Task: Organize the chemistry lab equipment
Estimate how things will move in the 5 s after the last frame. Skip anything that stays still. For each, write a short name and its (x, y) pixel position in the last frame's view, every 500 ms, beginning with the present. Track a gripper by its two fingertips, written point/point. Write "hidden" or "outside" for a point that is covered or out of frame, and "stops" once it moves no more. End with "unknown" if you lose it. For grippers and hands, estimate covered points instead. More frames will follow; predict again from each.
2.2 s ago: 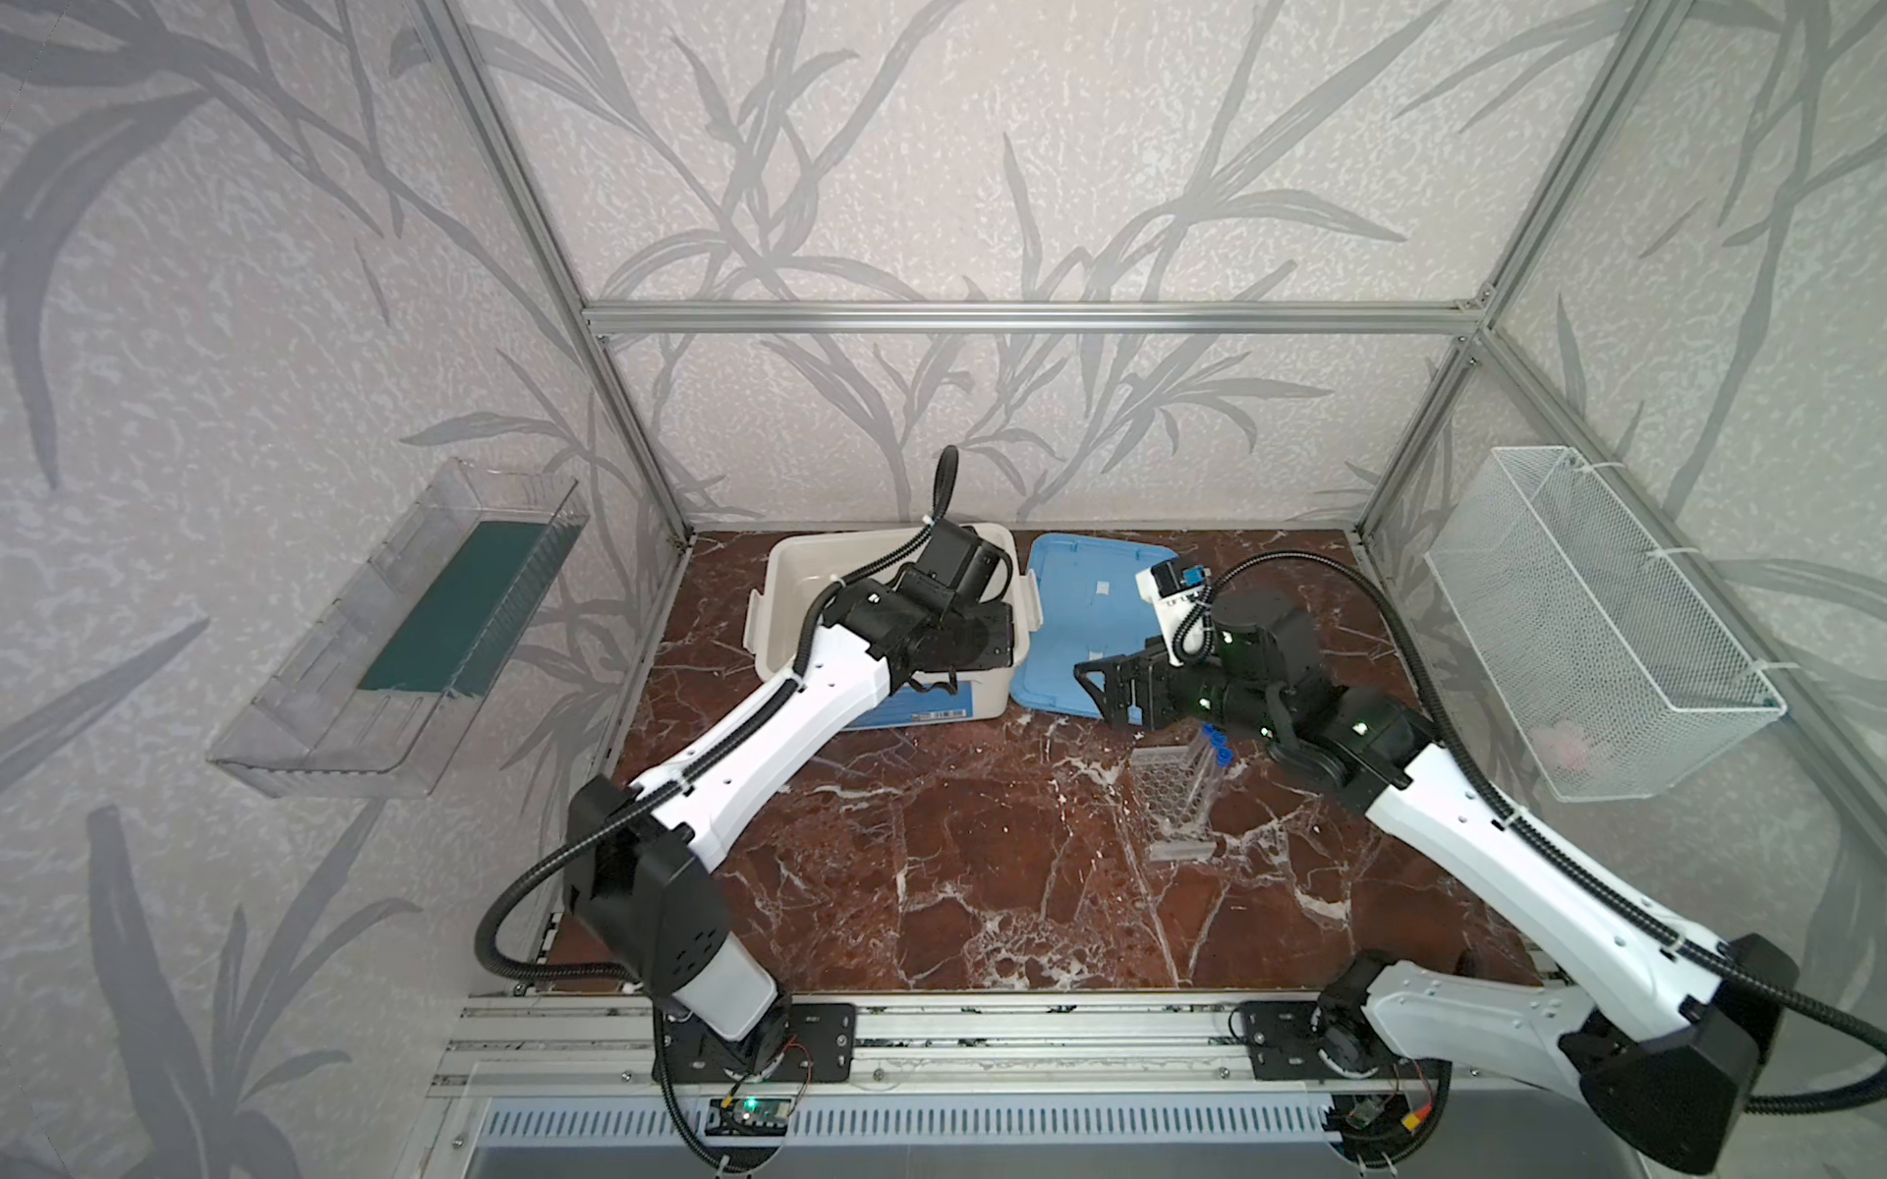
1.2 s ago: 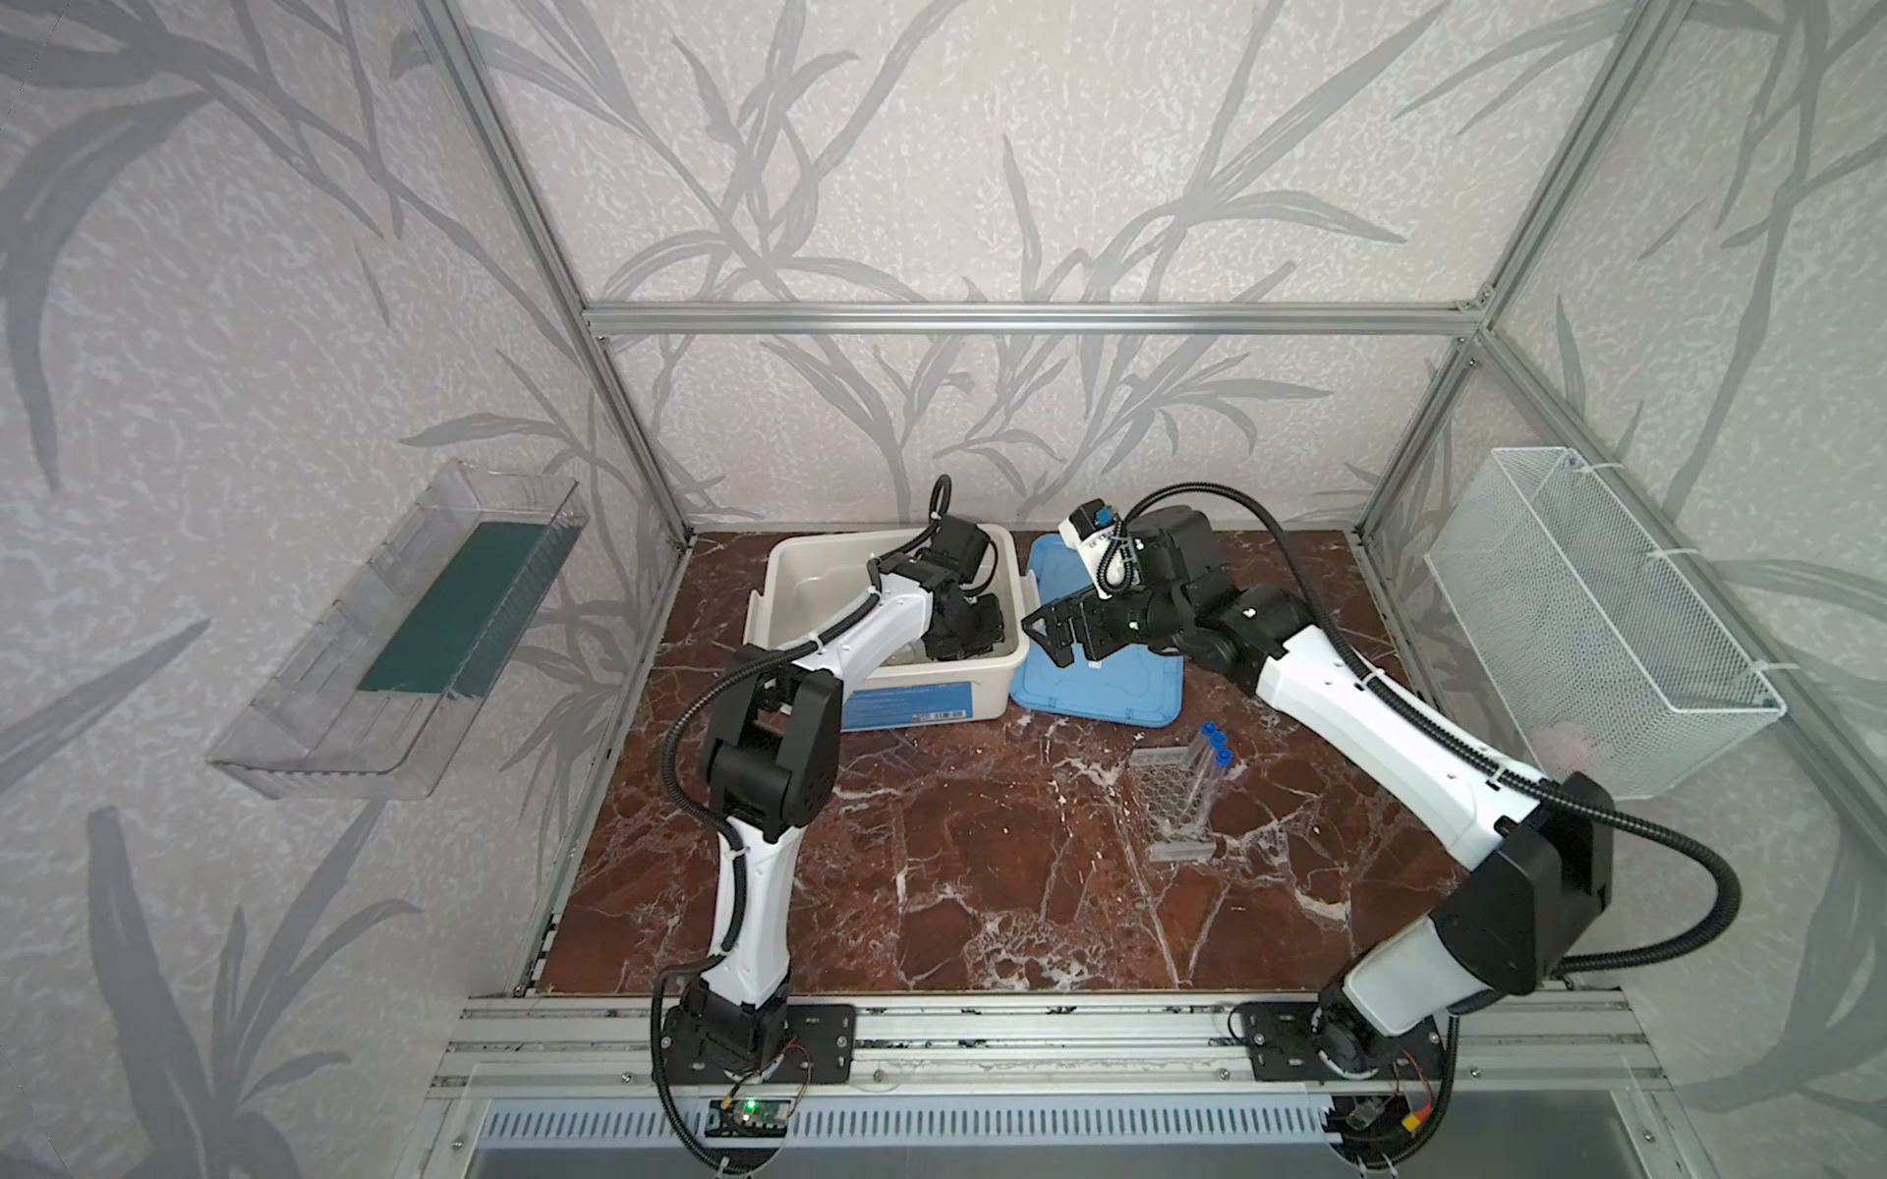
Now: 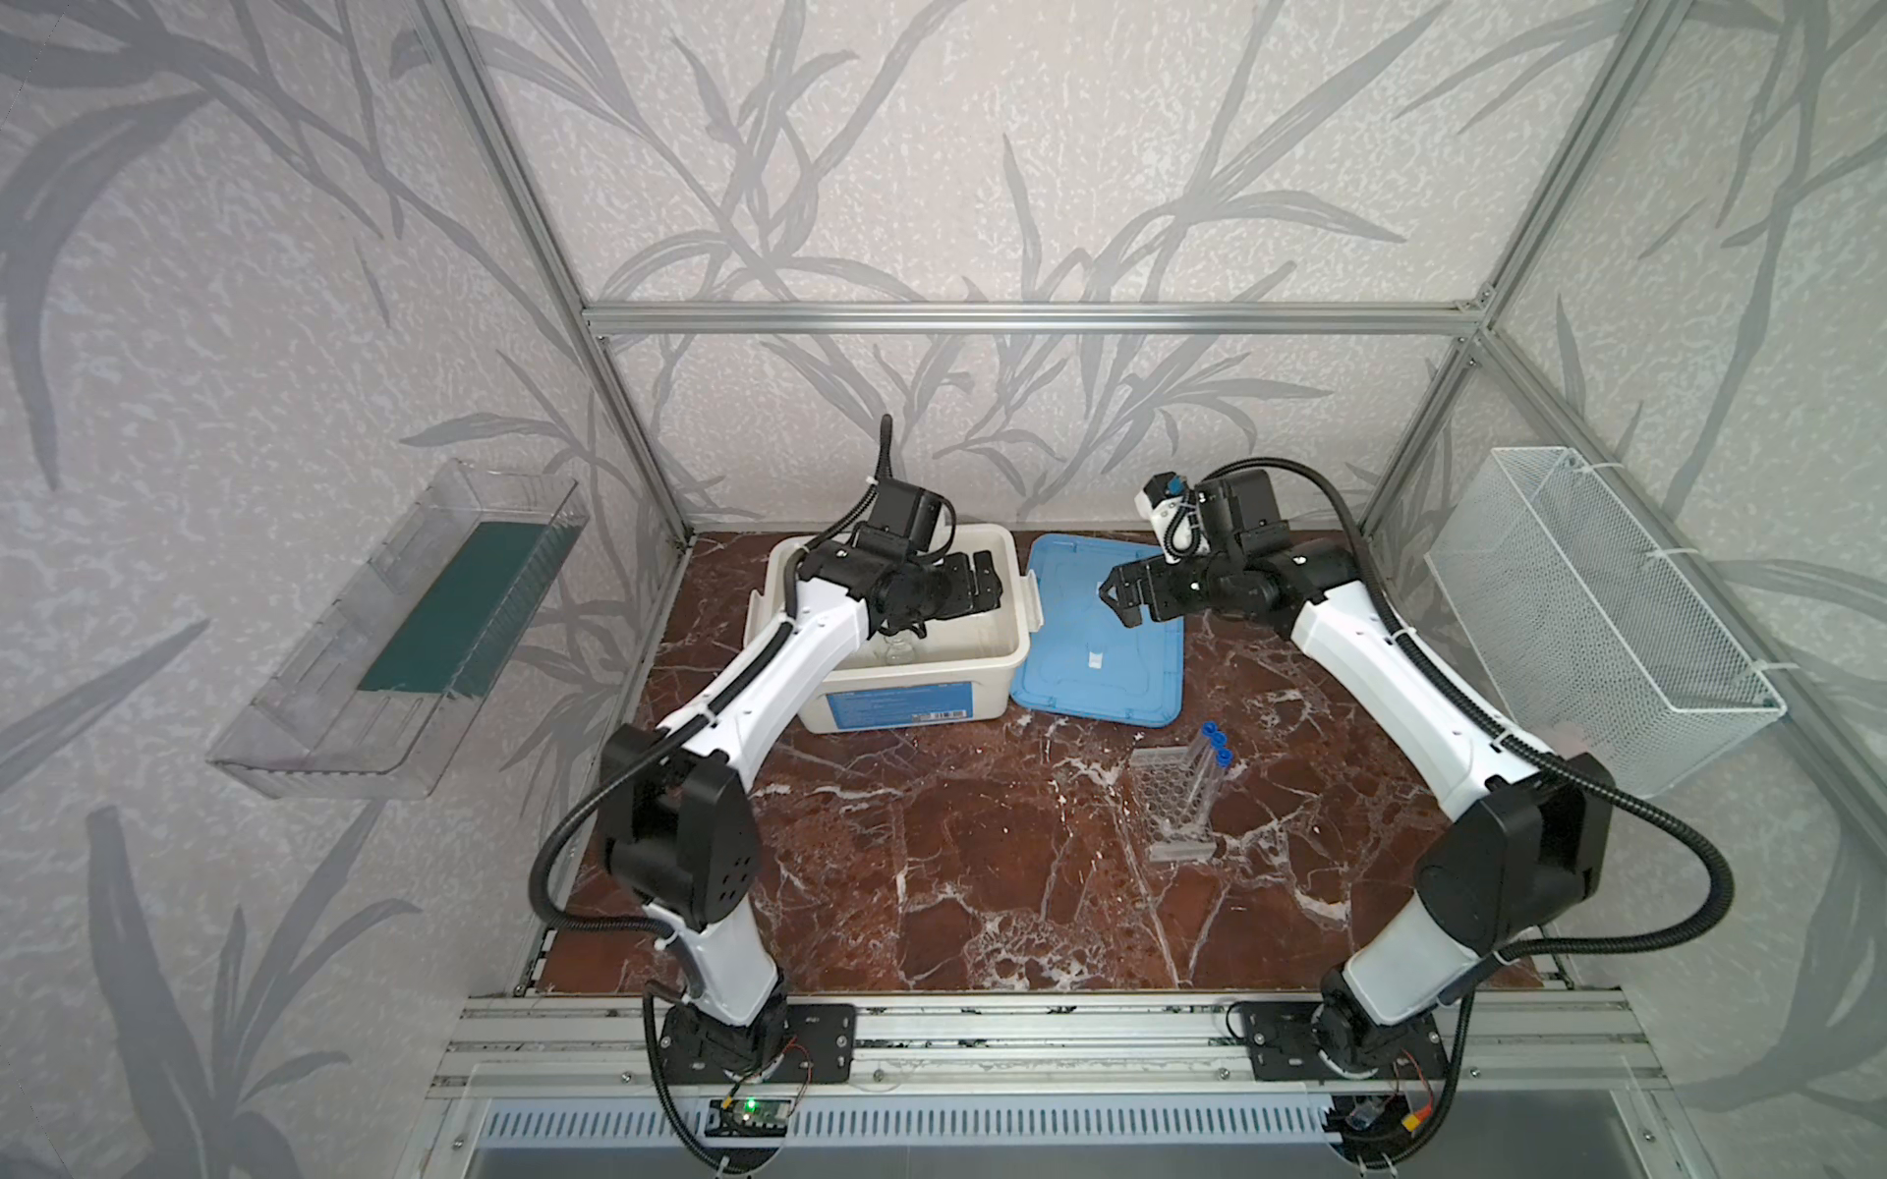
blue plastic lid: (1100, 628) (1100, 628) (1100, 628) (1100, 630) (1107, 631) (1146, 599) (1181, 548) (1187, 516) (1176, 501) (1168, 518) (1132, 525)
robot's left gripper: (935, 605)/(1001, 589) (946, 645)/(1009, 627) (987, 665)/(1047, 650) (1014, 678)/(1074, 664) (1013, 679)/(1074, 665) (1018, 677)/(1079, 664) (1027, 656)/(1089, 648) (1032, 569)/(1094, 575) (1045, 551)/(1087, 554) (1067, 550)/(1090, 551) (1068, 558)/(1075, 558)
robot's right gripper: (1102, 592)/(1168, 574) (1159, 625)/(1203, 625) (1168, 651)/(1191, 650) (1174, 651)/(1182, 651) (1182, 649)/(1185, 650) (1231, 608)/(1235, 608) (1271, 565)/(1275, 566) (1302, 523)/(1306, 524) (1289, 544)/(1292, 544) (1277, 564)/(1281, 565) (1242, 567)/(1247, 569)

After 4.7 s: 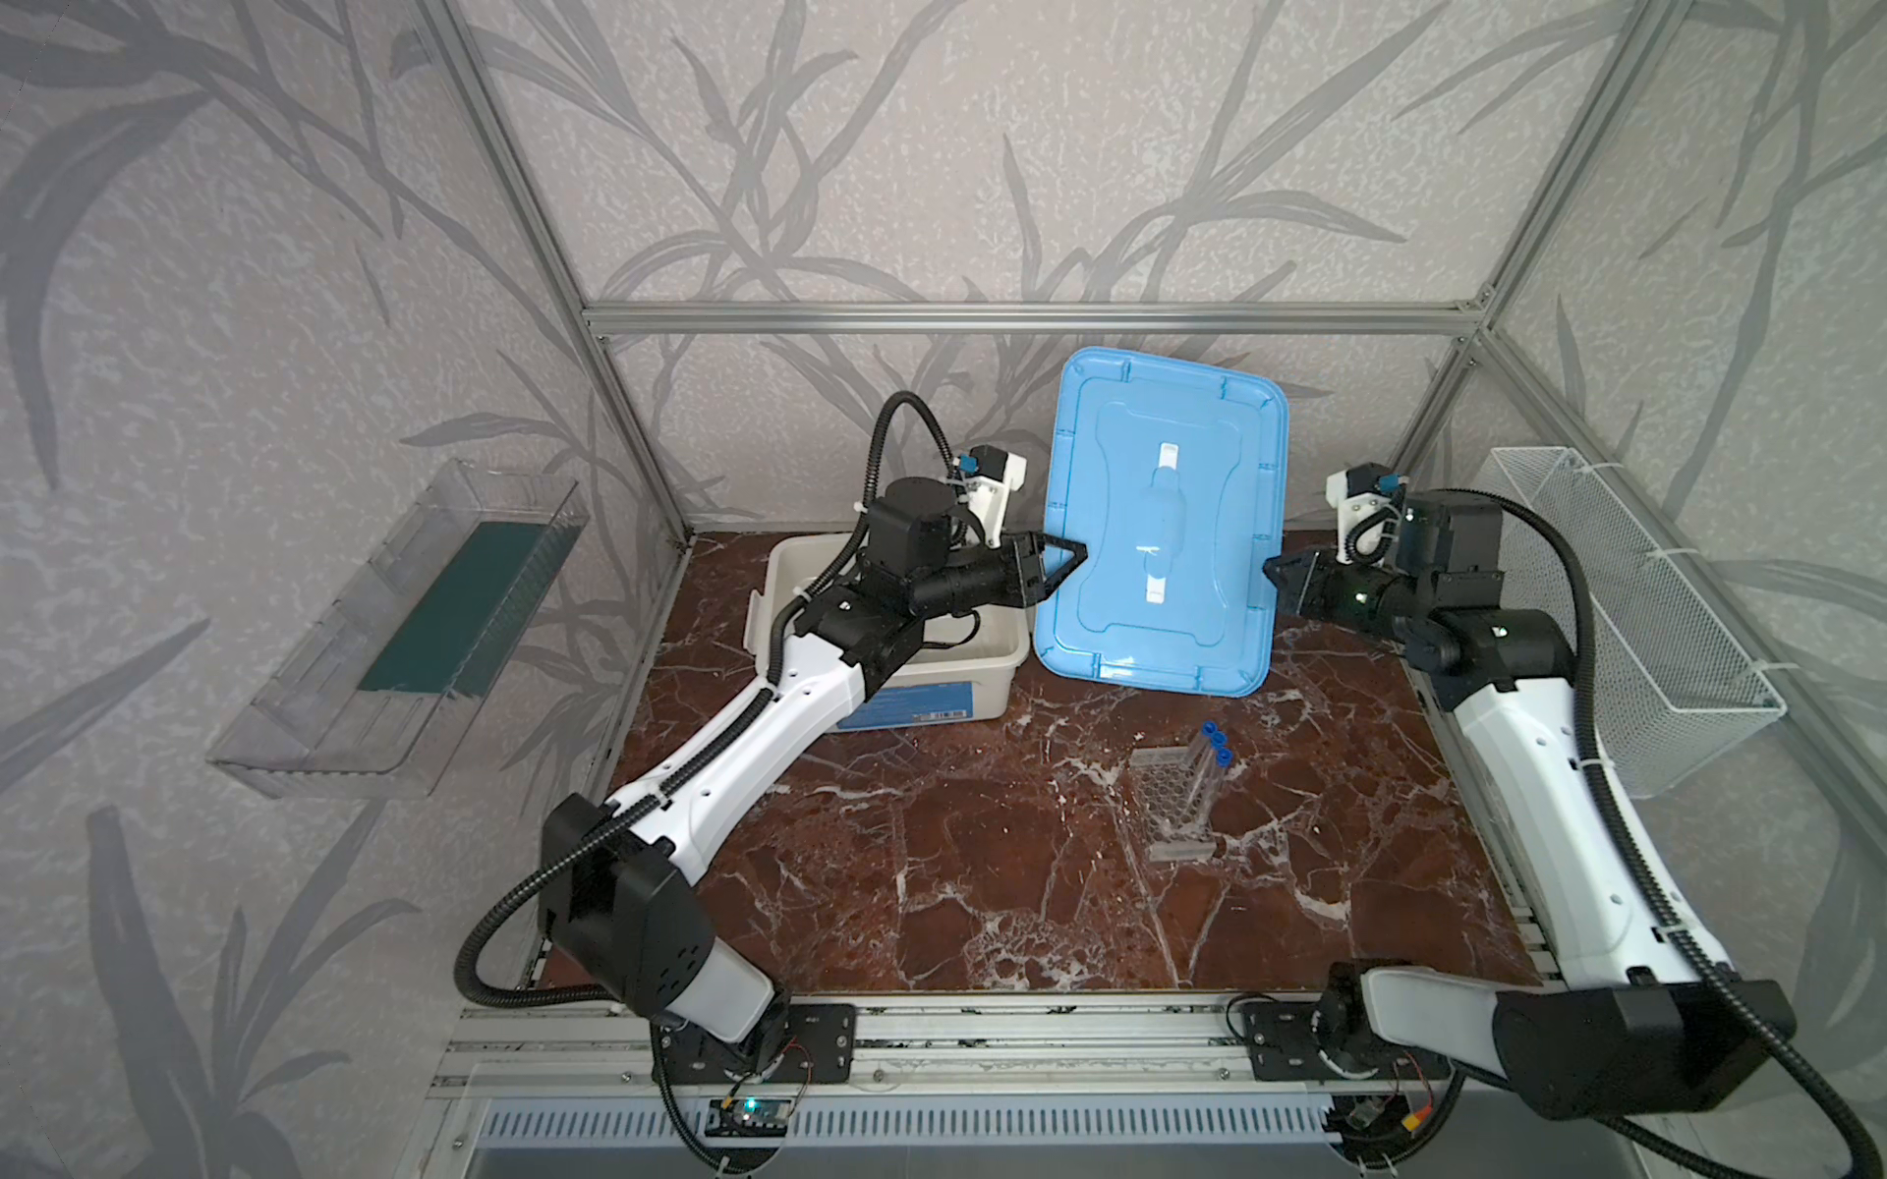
blue plastic lid: (1162, 522) (1112, 528) (964, 502) (907, 532) (911, 581) (908, 593) (905, 606) (899, 604) stops
robot's left gripper: (1070, 552)/(1087, 553) (1040, 559)/(1048, 560) (887, 520)/(899, 524) (855, 577)/(863, 584) (878, 605)/(885, 613) (900, 636)/(910, 648) (901, 653)/(937, 682) (880, 662)/(931, 687) (877, 648)/(938, 656) (781, 646)/(841, 631) (737, 662)/(794, 644)
robot's right gripper: (1264, 565)/(1268, 566) (1191, 563)/(1233, 572) (1118, 467)/(1172, 480) (1001, 413)/(1055, 426) (978, 499)/(1031, 513) (979, 555)/(1025, 567) (990, 581)/(1036, 595) (998, 604)/(1045, 619) (990, 593)/(1040, 603) (969, 602)/(1024, 604) (963, 610)/(1018, 605)

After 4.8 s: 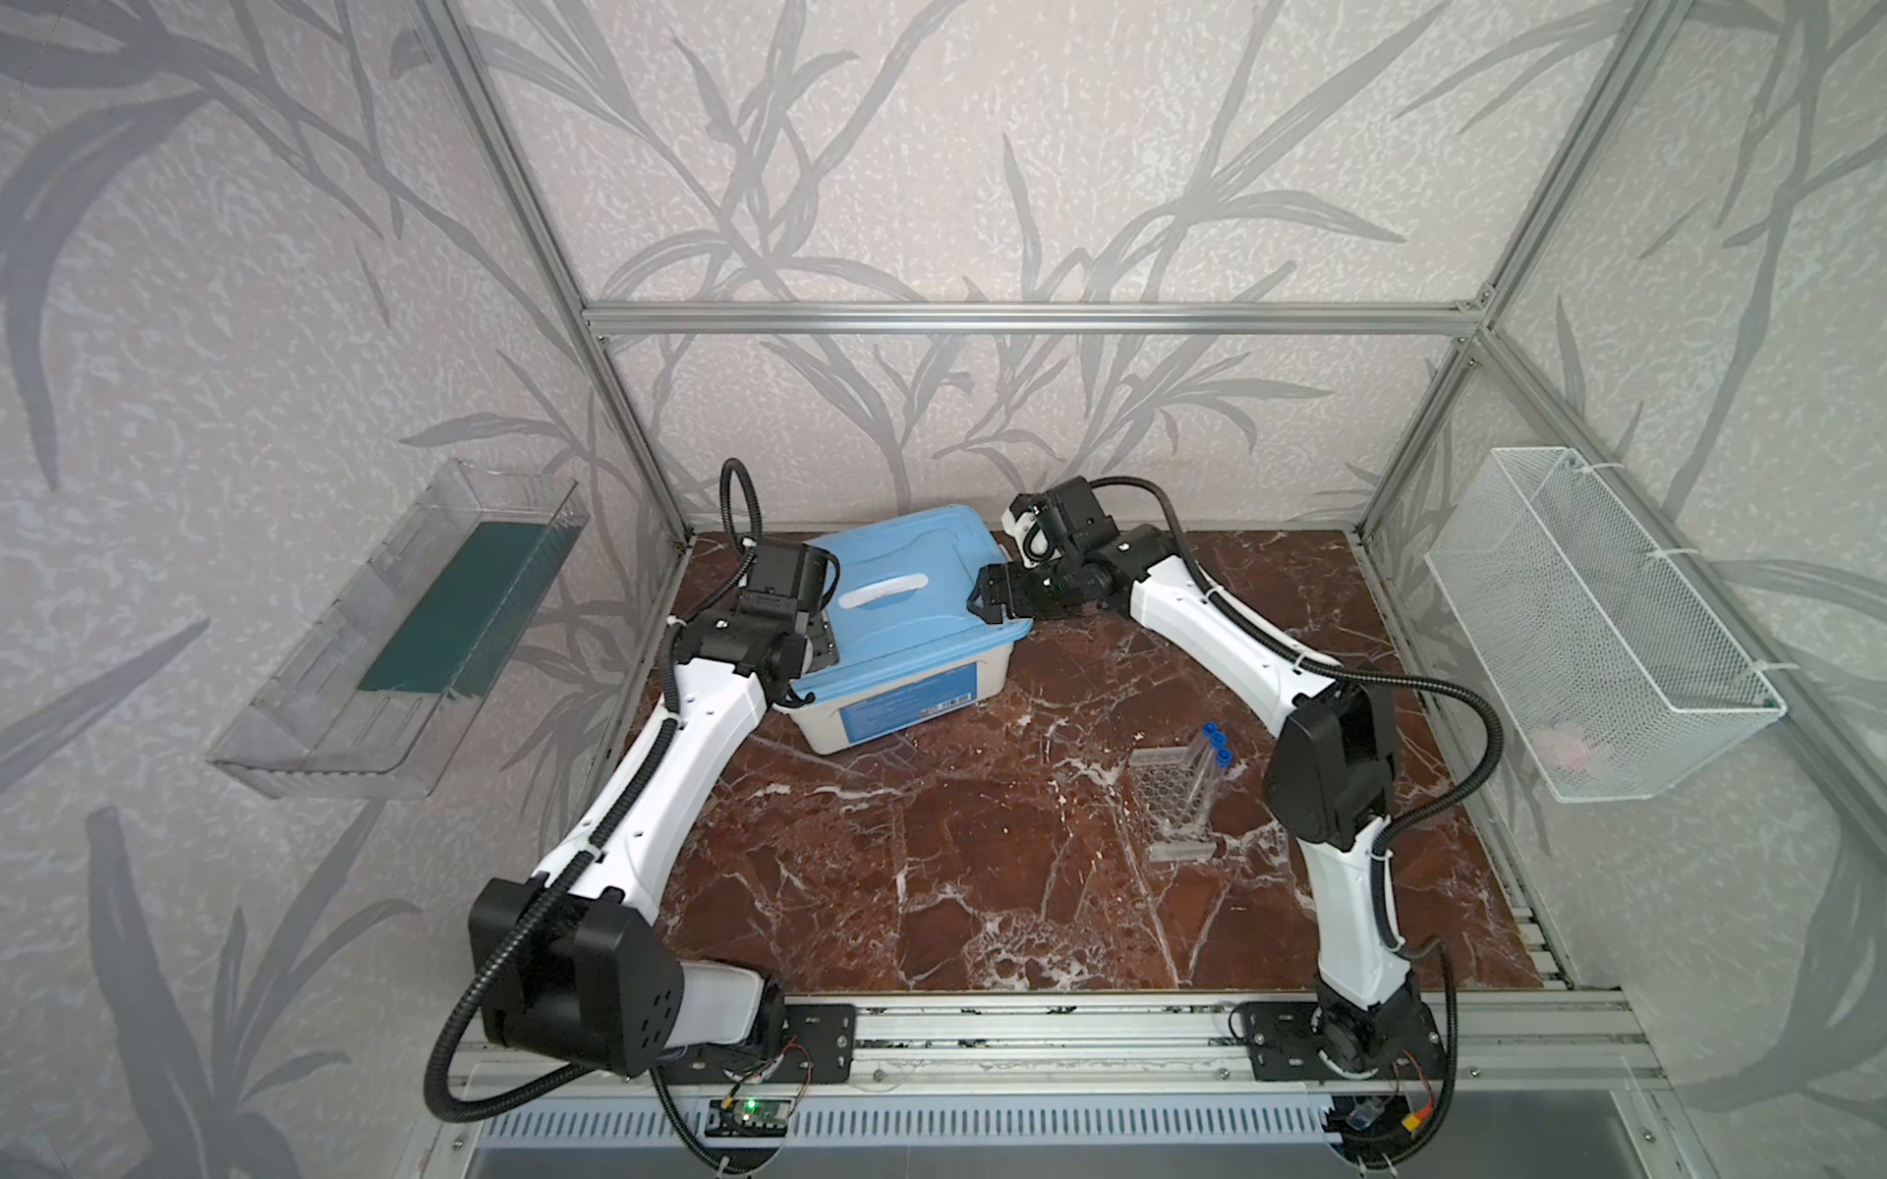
blue plastic lid: (890, 604) (893, 602) (935, 592) (962, 589) (980, 586) stops
white plastic storage bin: (876, 637) (885, 635) (929, 625) (958, 619) (978, 615) stops
robot's left gripper: (748, 654)/(808, 637) (754, 657)/(795, 640) (804, 625)/(838, 612) (838, 605)/(881, 591) (833, 614)/(890, 586) (843, 599)/(886, 583) (856, 589)/(893, 584) (853, 591)/(890, 583) (855, 594)/(893, 585) (858, 594)/(895, 585) (859, 597)/(911, 582)
robot's right gripper: (969, 605)/(1024, 603) (960, 614)/(1014, 606) (1012, 625)/(1065, 621) (1055, 628)/(1110, 628) (1054, 628)/(1109, 628) (1054, 628)/(1107, 629) (1058, 626)/(1111, 627) (1095, 580)/(1154, 591) (1067, 595)/(1114, 613) (1056, 603)/(1110, 600) (1054, 609)/(1117, 602)

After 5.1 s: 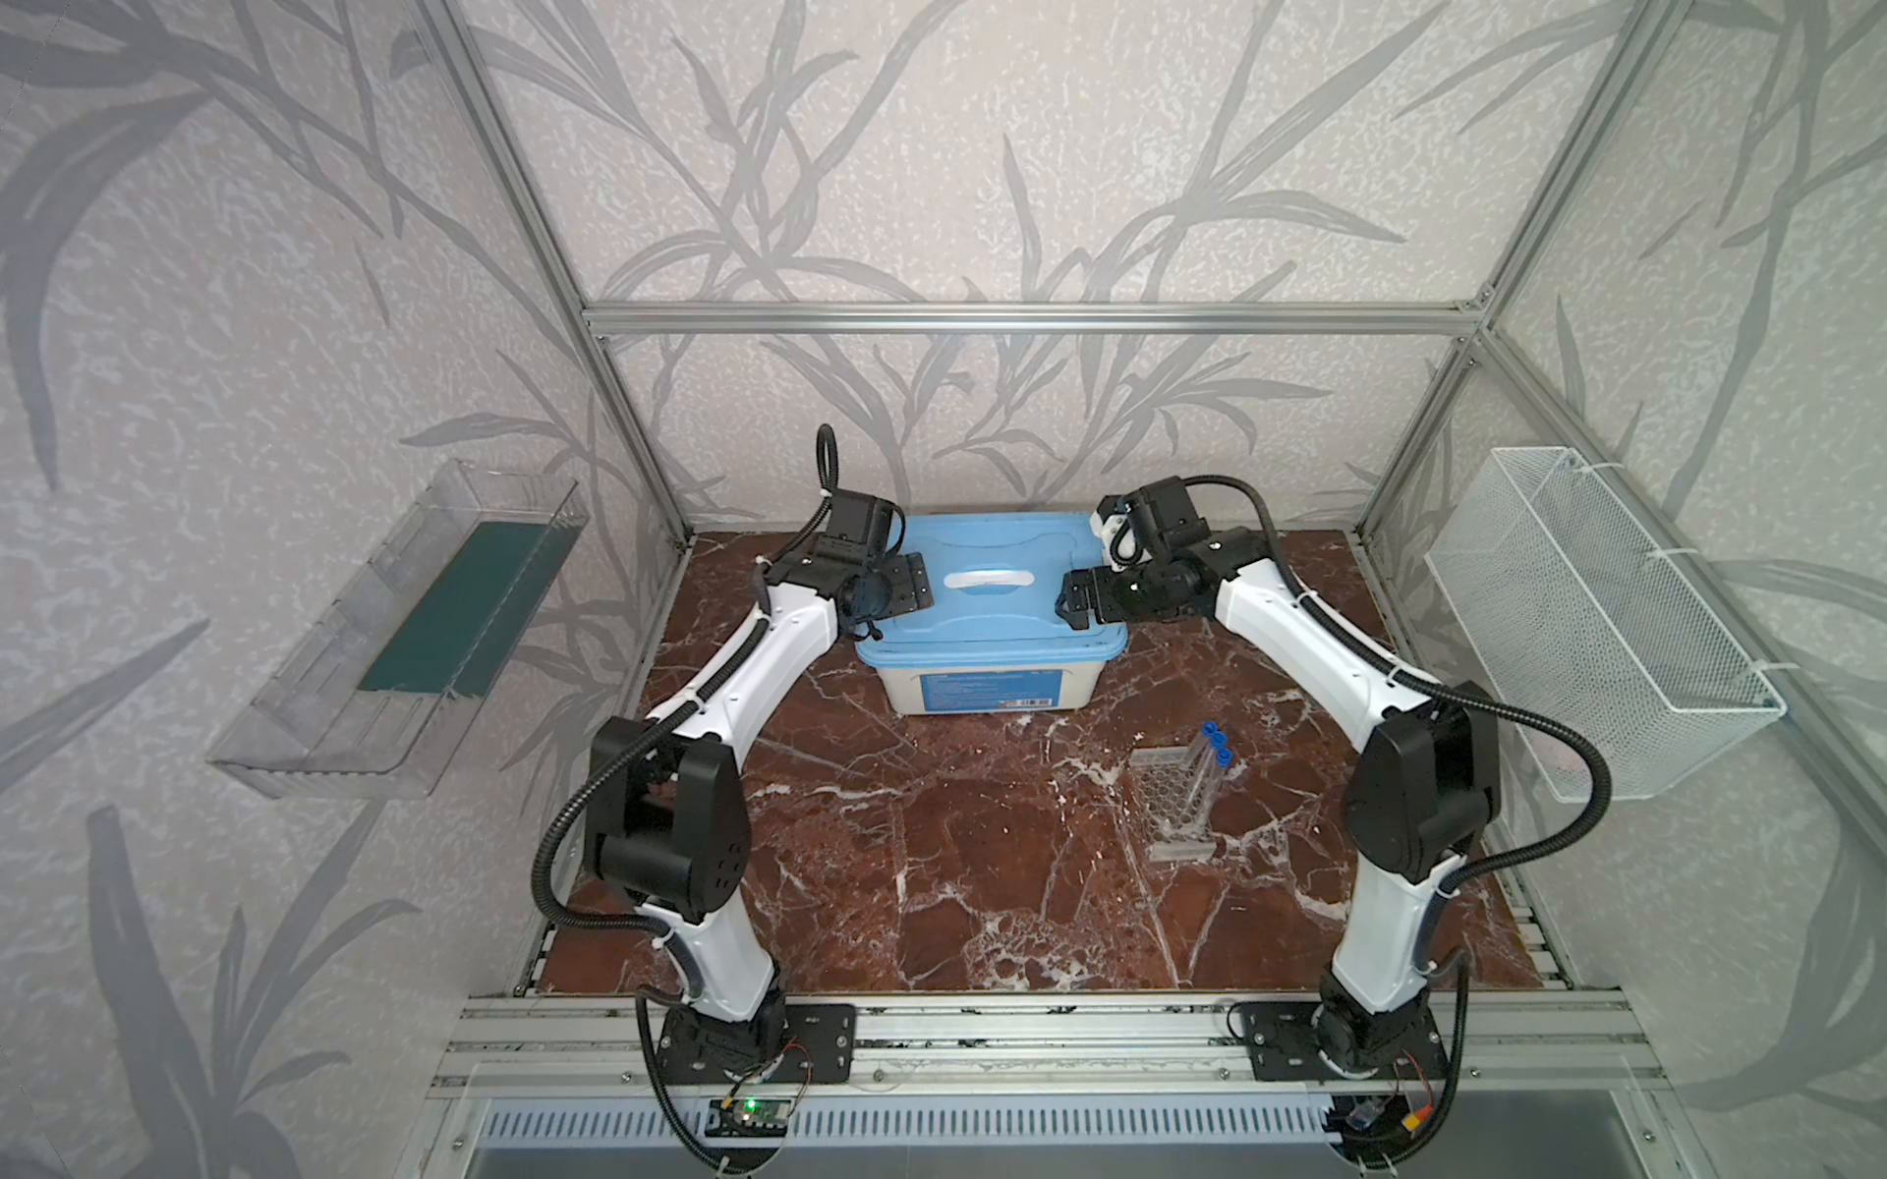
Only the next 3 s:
robot's left gripper: (857, 601)/(918, 584) (767, 605)/(841, 576) (738, 748)/(809, 713) (709, 716)/(783, 694) (725, 698)/(796, 681) (744, 692)/(815, 681) (745, 690)/(816, 681)
robot's right gripper: (1059, 608)/(1123, 601) (1186, 567)/(1262, 566) (1263, 716)/(1341, 735) (1253, 703)/(1322, 720) (1245, 681)/(1313, 689) (1212, 700)/(1281, 695) (1212, 692)/(1284, 687)

